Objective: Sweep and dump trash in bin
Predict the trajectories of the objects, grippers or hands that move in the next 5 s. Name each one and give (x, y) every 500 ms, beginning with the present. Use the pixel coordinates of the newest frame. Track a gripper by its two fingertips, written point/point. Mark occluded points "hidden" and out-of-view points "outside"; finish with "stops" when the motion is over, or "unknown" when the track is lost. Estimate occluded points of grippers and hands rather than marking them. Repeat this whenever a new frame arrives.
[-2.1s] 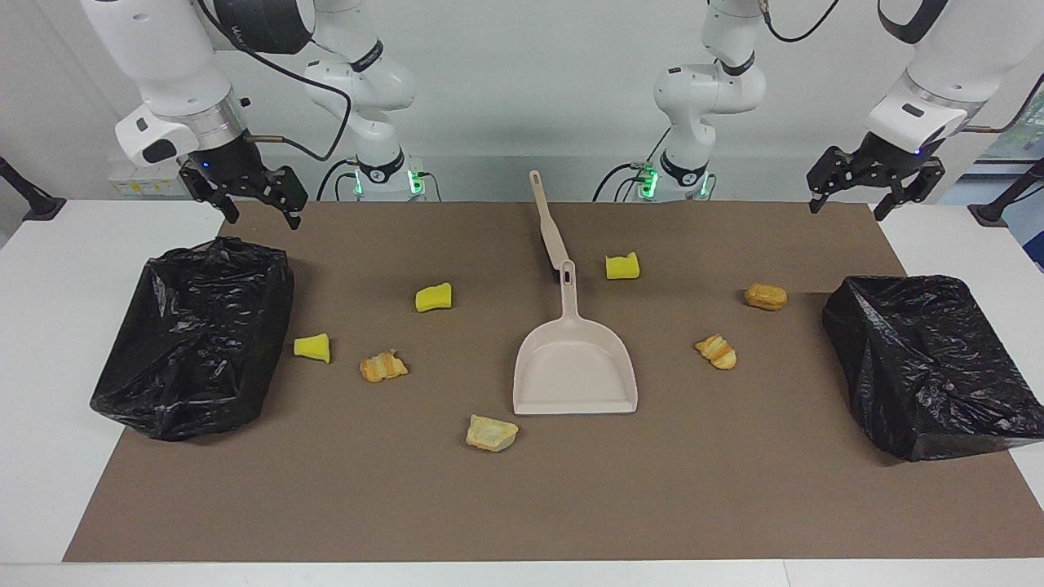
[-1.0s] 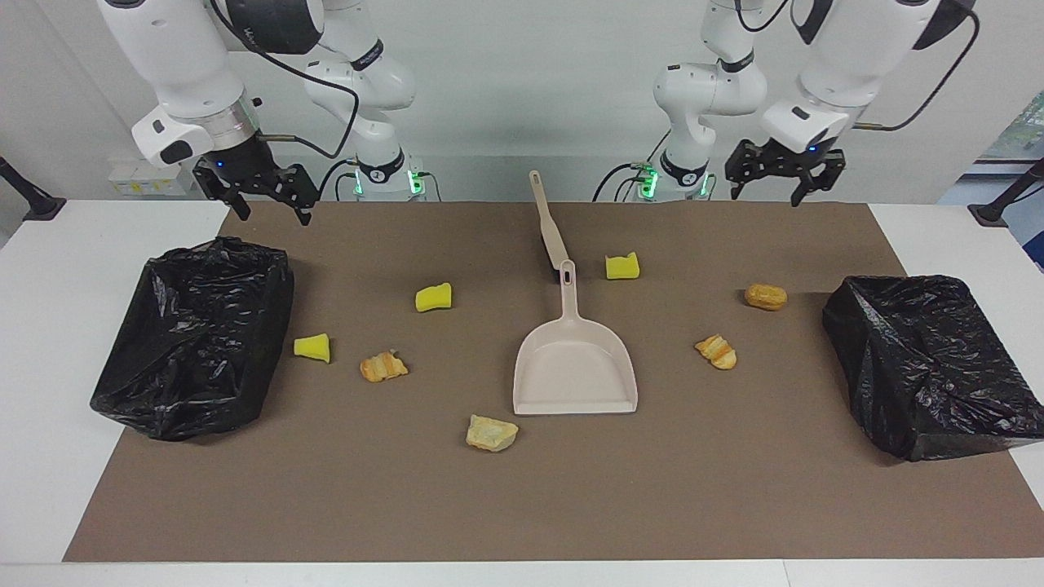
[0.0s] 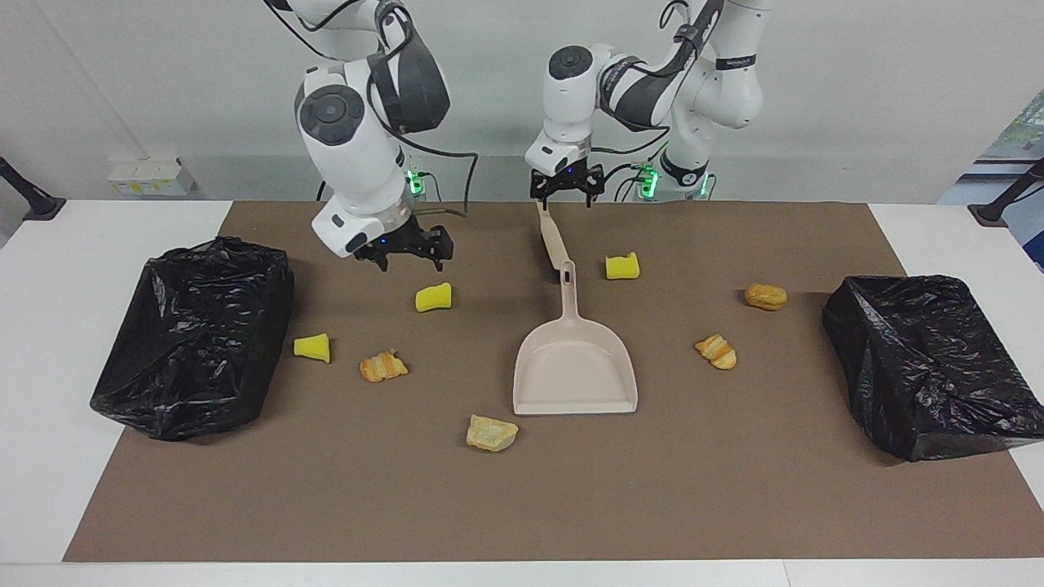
beige dustpan: (574, 357) (574, 357) (574, 357) (575, 357) (576, 356) (560, 355) (555, 353) (534, 344) (508, 330) (517, 308) (530, 303)
beige hand brush: (550, 228) (550, 228) hidden hidden (608, 248) (664, 273) (721, 264) (753, 257) (769, 256) (713, 260) (684, 282)
yellow-green sponge: (621, 266) (621, 266) (621, 266) (625, 266) (631, 267) (683, 278) (702, 284) (703, 285) (702, 286) (690, 288) (665, 305)
brown bread roll: (765, 297) (765, 297) (765, 297) (765, 297) (765, 297) (765, 297) (765, 297) (765, 297) (761, 297) (720, 300) (689, 324)
robot's left gripper: (545, 208)/(585, 206) (519, 205)/(556, 204) (528, 205)/(546, 204) (563, 192)/(574, 192) (587, 203)/(598, 203) (647, 234)/(658, 233) (693, 226)/(705, 224) (760, 218)/(770, 213) (738, 225)/(748, 220) (674, 232)/(683, 226) (646, 259)/(654, 253)
robot's right gripper: (386, 267)/(437, 267) (473, 275)/(520, 281) (536, 277)/(579, 288) (553, 286)/(591, 297) (548, 295)/(576, 300) (559, 293)/(574, 295) (535, 292)/(551, 290) (479, 293)/(492, 284) (437, 318)/(441, 303) (456, 303)/(457, 289) (470, 299)/(472, 285)

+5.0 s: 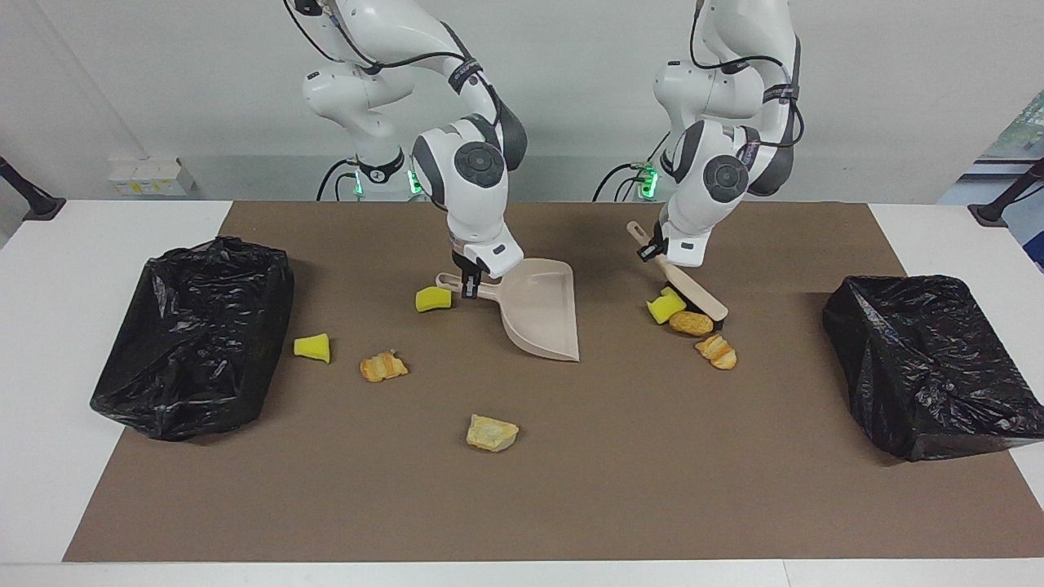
beige dustpan: (530, 303) (530, 303) (530, 305) (532, 305) (541, 304) (553, 302) (551, 303) (526, 316) (496, 327) (468, 331) (426, 318)
beige hand brush: (684, 282) (684, 283) (735, 305) (747, 327) (698, 315) (628, 288) (586, 275) (603, 235) (577, 219) (556, 207) (554, 209)
yellow-green sponge: (666, 305) (652, 311) (649, 311) (649, 311) (627, 306) (592, 297) (548, 300) (522, 311) (491, 322) (463, 327) (421, 313)
brown bread roll: (690, 323) (675, 335) (672, 338) (672, 338) (636, 333) (580, 326) (554, 334) (527, 347) (495, 360) (467, 366) (425, 355)
striped croissant piece: (716, 351) (716, 351) (716, 351) (714, 351) (671, 340) (607, 323) (574, 326) (549, 337) (518, 349) (491, 353) (452, 340)
robot's left gripper: (647, 258)/(655, 252) (647, 252)/(658, 248) (713, 259)/(725, 257) (741, 292)/(753, 293) (688, 274)/(700, 274) (613, 250)/(624, 249) (573, 238)/(585, 238) (588, 194)/(600, 194) (564, 188)/(575, 186) (543, 182)/(553, 181) (540, 183)/(550, 182)
robot's right gripper: (470, 299)/(471, 286) (470, 299)/(471, 285) (470, 300)/(472, 286) (470, 300)/(472, 286) (486, 292)/(489, 279) (494, 289)/(498, 276) (492, 290)/(495, 278) (463, 303)/(467, 290) (424, 315)/(429, 301) (399, 321)/(403, 306) (352, 307)/(356, 291)

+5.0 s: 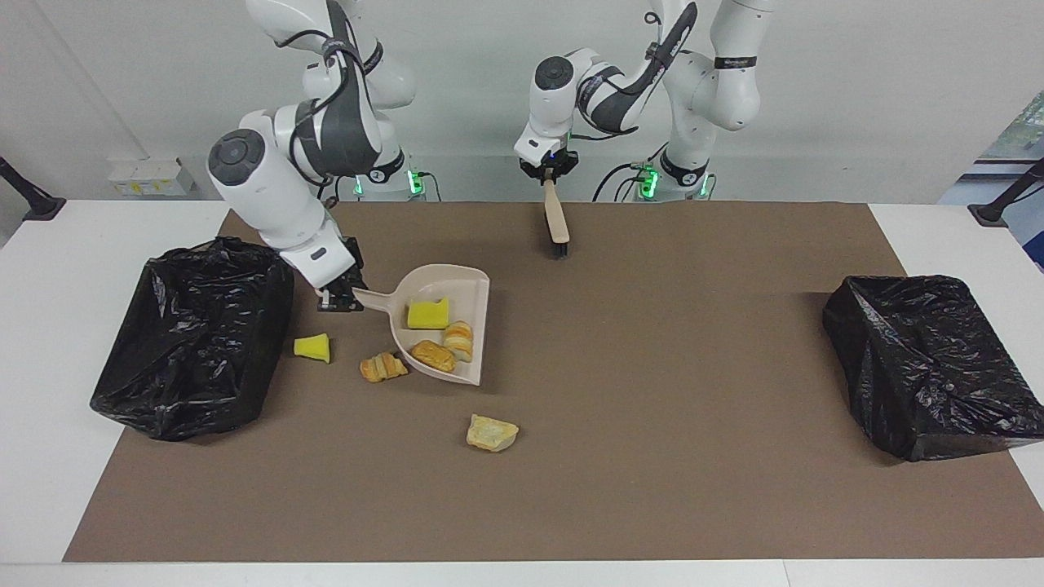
beige dustpan: (432, 318) (325, 312) (247, 299) (169, 286) (149, 276) (134, 265) (222, 275) (349, 291) (465, 318) (536, 344) (570, 350)
yellow-green sponge: (427, 313) (320, 305) (246, 292) (172, 278) (201, 278) (245, 282) stops
brown bread roll: (432, 355) (317, 348) (237, 334) (157, 321) (174, 331) (199, 346) stops
striped croissant piece: (458, 341) (348, 333) (271, 321) (195, 309) (209, 311) (235, 317) stops
robot's left gripper: (540, 183)/(550, 182) (531, 190)/(562, 188) (580, 225)/(621, 224) (690, 253)/(737, 258) (764, 226)/(819, 230) (790, 200)/(851, 202) (788, 193)/(848, 196) (799, 194)/(858, 195) stops
robot's right gripper: (356, 308)/(361, 293) (242, 296)/(249, 280) (136, 276)/(148, 263) (72, 252)/(84, 238) (42, 245)/(54, 230) (31, 208)/(45, 193) (119, 233)/(130, 218) (284, 243)/(294, 229) (411, 265)/(423, 254) (507, 287)/(522, 281) (550, 289)/(565, 287)

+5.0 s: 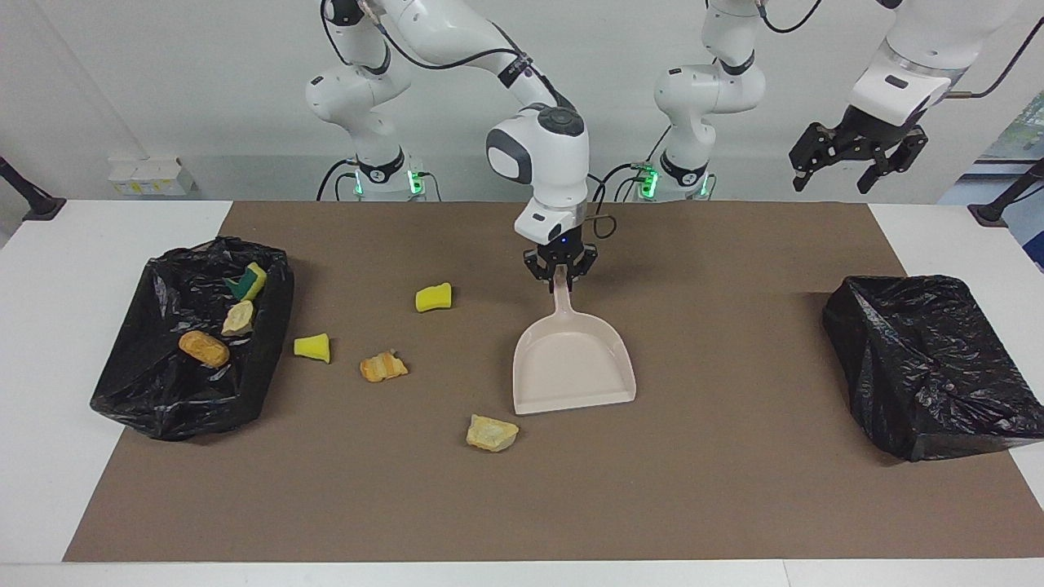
beige hand brush: hidden hidden hidden (553, 209) (553, 209) (553, 209) (553, 209) (547, 212) (513, 225) (455, 237) (382, 267)
robot's left gripper: (801, 187)/(861, 188) (801, 187)/(861, 188) (801, 187)/(861, 188) (801, 187)/(861, 188) (801, 187)/(861, 188) (800, 187)/(860, 188) (724, 236)/(780, 238) (581, 291)/(628, 292) (557, 311)/(600, 312) (564, 307)/(584, 308) (561, 302)/(592, 304)
robot's right gripper: (552, 291)/(567, 289) (557, 301)/(574, 300) (508, 292)/(556, 288) (527, 236)/(572, 231) (532, 193)/(574, 191) (536, 178)/(574, 176) (534, 178)/(566, 177) (544, 180)/(554, 180) (513, 189)/(523, 189) (446, 192)/(457, 192) (377, 223)/(389, 224)

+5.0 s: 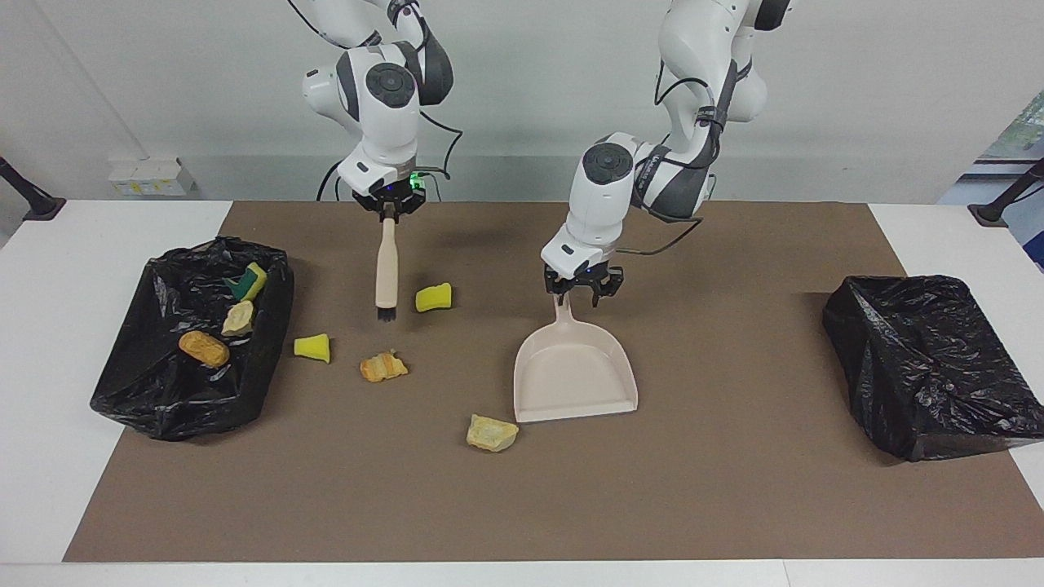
beige dustpan: (573, 360) (573, 360) (565, 359) (557, 357) (579, 356) (590, 347) (588, 334) (584, 328) stops
beige hand brush: (387, 264) (315, 302) (301, 324) (332, 334) (398, 328) (450, 318) (501, 305) (521, 289) (482, 287) (419, 297) (380, 291)
yellow sponge wedge: (312, 347) (312, 347) (313, 347) (327, 347) (396, 342) (453, 331) (515, 316) hidden hidden hidden (432, 331)
striped croissant piece: (383, 367) (383, 367) (383, 367) (383, 367) (428, 367) (479, 366) (527, 367) (549, 368) stops
robot's left gripper: (561, 303)/(592, 304) (551, 297)/(581, 299) (556, 298)/(573, 299) (568, 295)/(582, 298) (618, 296)/(630, 304) (647, 298)/(656, 309) (643, 295)/(651, 306) (639, 295)/(645, 307) stops
robot's right gripper: (382, 221)/(394, 222) (312, 257)/(325, 259) (295, 280)/(308, 281) (327, 292)/(340, 293) (396, 286)/(408, 285) (440, 277)/(452, 276) (486, 268)/(498, 265) (522, 245)/(533, 240) (456, 252)/(468, 248) (397, 262)/(409, 260) (373, 248)/(384, 247)

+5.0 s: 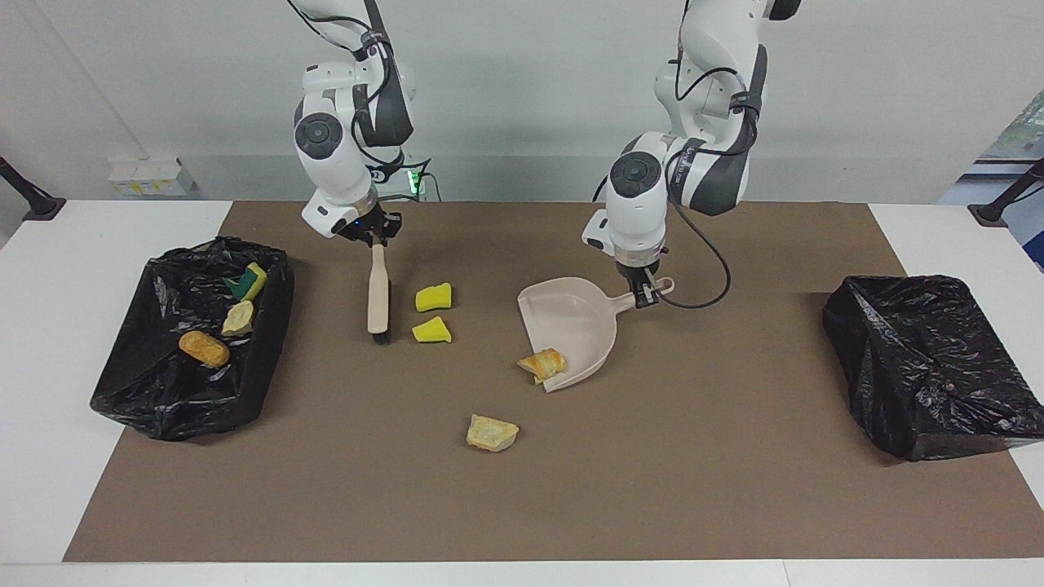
beige dustpan: (577, 326) (560, 315) (550, 302) (550, 302) (557, 312) (572, 335) (584, 347) (584, 348) (583, 346) (580, 342) (575, 336)
beige hand brush: (378, 289) (402, 281) (423, 293) (477, 301) (503, 295) (472, 313) (452, 360) (450, 408) (474, 409) (499, 373) (503, 344)
yellow sponge wedge: (432, 331) (432, 331) (439, 334) (490, 333) (543, 327) (566, 342) (581, 356) (582, 357) (581, 354) (579, 347) (578, 333)
striped croissant piece: (543, 364) (523, 349) (510, 336) (521, 336) (568, 329) (594, 345) (609, 354) (610, 355) (609, 352) (605, 347) (598, 342)
yellow sponge piece: (434, 297) (434, 297) (448, 300) (499, 302) (553, 297) (567, 312) (576, 324) (576, 325) (575, 322) (572, 316) (567, 307)
pale bread chunk: (491, 432) (491, 432) (491, 432) (491, 432) (491, 432) (491, 432) (491, 432) (492, 432) (513, 416) (546, 378) (554, 341)
robot's left gripper: (635, 294)/(640, 306) (617, 286)/(621, 298) (606, 278)/(609, 290) (608, 279)/(611, 290) (614, 281)/(618, 293) (624, 287)/(633, 297) stops
robot's right gripper: (374, 245)/(385, 244) (405, 238)/(416, 239) (431, 251)/(442, 252) (484, 260)/(495, 262) (509, 243)/(520, 241) (456, 266)/(468, 264) (424, 317)/(436, 315) (419, 369)/(431, 366) (442, 371)/(453, 366) (464, 335)/(472, 327) (467, 326)/(471, 315)

